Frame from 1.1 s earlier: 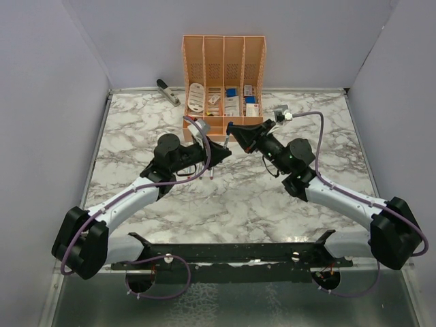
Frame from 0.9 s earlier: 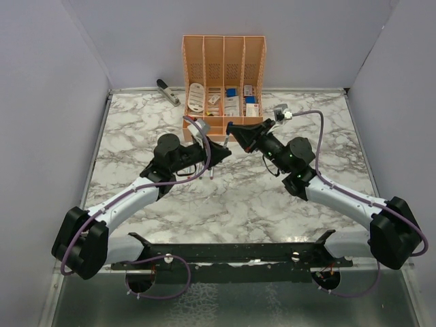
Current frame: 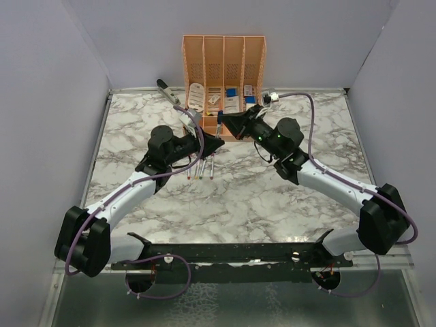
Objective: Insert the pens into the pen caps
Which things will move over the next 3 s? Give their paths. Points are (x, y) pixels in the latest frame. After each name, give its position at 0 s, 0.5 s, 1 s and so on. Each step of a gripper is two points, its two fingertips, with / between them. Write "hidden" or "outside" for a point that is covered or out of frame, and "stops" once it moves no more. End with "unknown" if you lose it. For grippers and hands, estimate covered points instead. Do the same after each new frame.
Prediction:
white pen with blue cap: (218, 129) (213, 131) (211, 138) (219, 166) (213, 174) stops
robot's left gripper: (222, 138)/(223, 139) (218, 138)/(218, 138) (214, 145)/(216, 147) (206, 141)/(216, 150) (199, 147)/(211, 155) (198, 148)/(209, 155) (160, 139)/(184, 140)
robot's right gripper: (219, 118)/(220, 118) (214, 120)/(215, 119) (212, 127)/(213, 127) (218, 146)/(219, 145) (225, 150)/(226, 150) (239, 149)/(241, 149) (314, 131)/(323, 137)

